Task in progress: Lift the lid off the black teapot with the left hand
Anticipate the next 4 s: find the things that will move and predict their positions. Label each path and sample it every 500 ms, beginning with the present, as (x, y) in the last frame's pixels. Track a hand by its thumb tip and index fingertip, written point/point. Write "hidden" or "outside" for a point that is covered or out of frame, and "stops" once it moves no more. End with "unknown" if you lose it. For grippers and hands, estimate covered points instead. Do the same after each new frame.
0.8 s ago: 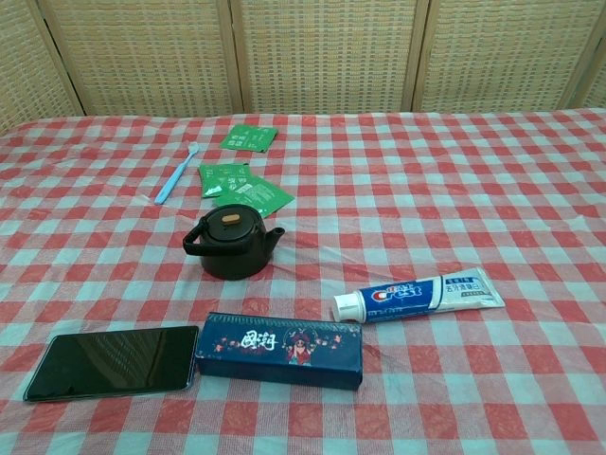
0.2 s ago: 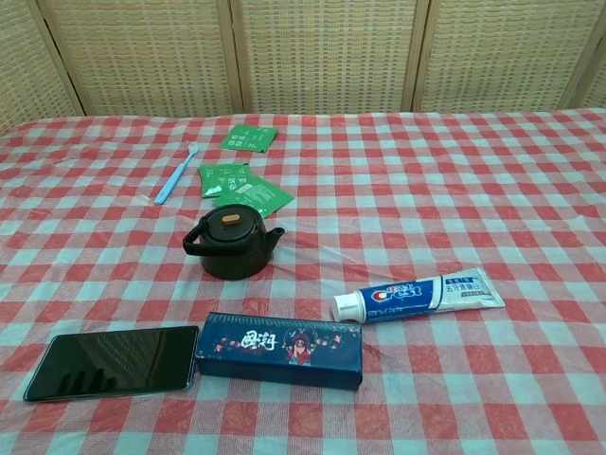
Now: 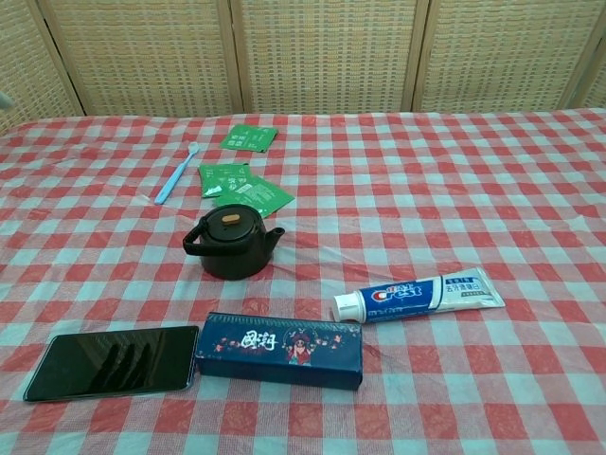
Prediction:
black teapot lid with wooden knob: (230, 223) (230, 223) (230, 223) (230, 223) (229, 224) (215, 195) (181, 181) (158, 224) (172, 237)
left robot hand: outside (211, 201)/(223, 178) (221, 208)/(231, 190) (230, 220)/(237, 206) (230, 226)/(234, 214) (216, 194)/(219, 184) (181, 178)/(184, 170) (157, 223)/(160, 213) (138, 202)/(151, 117)

